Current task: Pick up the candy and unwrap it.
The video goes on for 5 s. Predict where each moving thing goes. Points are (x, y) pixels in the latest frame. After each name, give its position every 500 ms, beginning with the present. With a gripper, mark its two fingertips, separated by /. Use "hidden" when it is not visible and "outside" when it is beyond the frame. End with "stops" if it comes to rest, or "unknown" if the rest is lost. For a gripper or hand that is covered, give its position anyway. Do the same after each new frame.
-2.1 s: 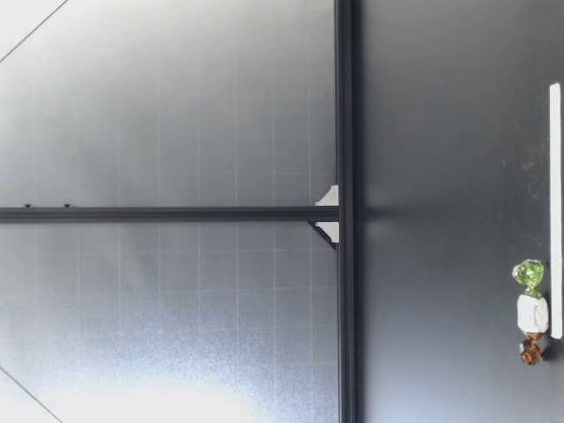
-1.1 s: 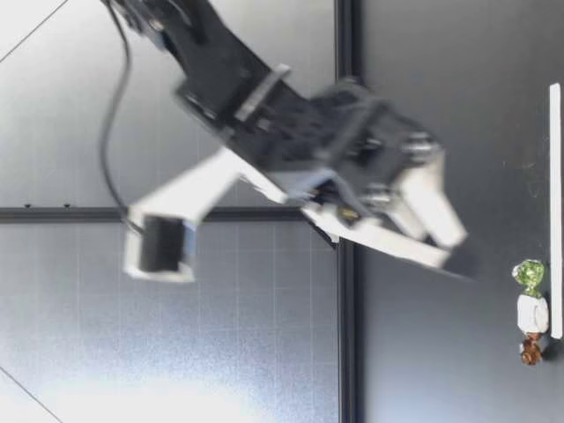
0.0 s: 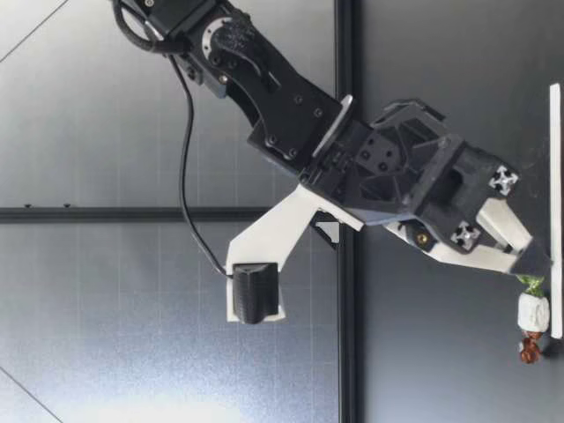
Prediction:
green, white and brown candy wrapper: (532, 311) (425, 322) (251, 267) (205, 258) (195, 264) (186, 267) (178, 266) (169, 266) (169, 264) (169, 261) (167, 248)
robot's left gripper: outside outside (165, 389)/(167, 420) (176, 318)/(183, 339) (166, 311)/(172, 331) (176, 308)/(177, 311) (173, 330)/(173, 330) (158, 328)/(158, 328) (153, 309)/(153, 309) (145, 305)/(145, 305) (149, 295)/(149, 295)
robot's right gripper: (518, 268)/(503, 260) (455, 283)/(455, 282) (230, 206)/(230, 205) (213, 205)/(213, 205) (200, 215)/(200, 215) (200, 215)/(200, 215) (206, 196)/(206, 196) (176, 192)/(176, 192) (180, 214)/(180, 214) (173, 209)/(173, 209) (166, 195)/(172, 193)

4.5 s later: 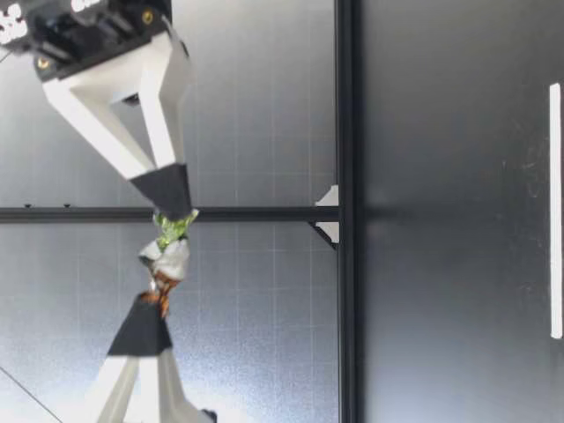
green, white and brown candy wrapper: (169, 261) (167, 248) (198, 252) (192, 248) (200, 256) (202, 257) (202, 256) (201, 250) (215, 238) (232, 225) (248, 212)
robot's left gripper: (145, 305)/(145, 305) (149, 295)/(149, 295) (171, 307)/(171, 307) (163, 302)/(163, 302) (163, 302)/(163, 302) (195, 310)/(177, 324) (212, 264)/(178, 269) (251, 249)/(228, 238) (275, 265)/(261, 255) (226, 286)/(222, 296) (211, 285)/(206, 293)
robot's right gripper: (173, 209)/(173, 209) (166, 195)/(172, 193) (130, 208)/(158, 200) (150, 263)/(168, 247) (167, 255)/(169, 254) (169, 254)/(169, 254) (166, 255)/(166, 255) (165, 260)/(165, 260) (190, 244)/(190, 244) (200, 238)/(200, 237) (209, 235)/(223, 219)

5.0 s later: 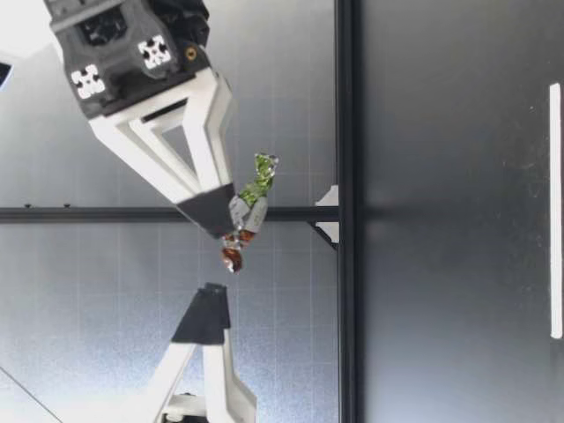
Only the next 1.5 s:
green, white and brown candy wrapper: (248, 212) (216, 196) (184, 180) (165, 170)
robot's left gripper: (211, 285)/(206, 293) (166, 292)/(154, 300) (135, 282)/(120, 289) (107, 282)/(87, 290)
robot's right gripper: (209, 235)/(223, 219) (136, 188)/(157, 186) (136, 171)/(156, 172) (117, 167)/(141, 169)

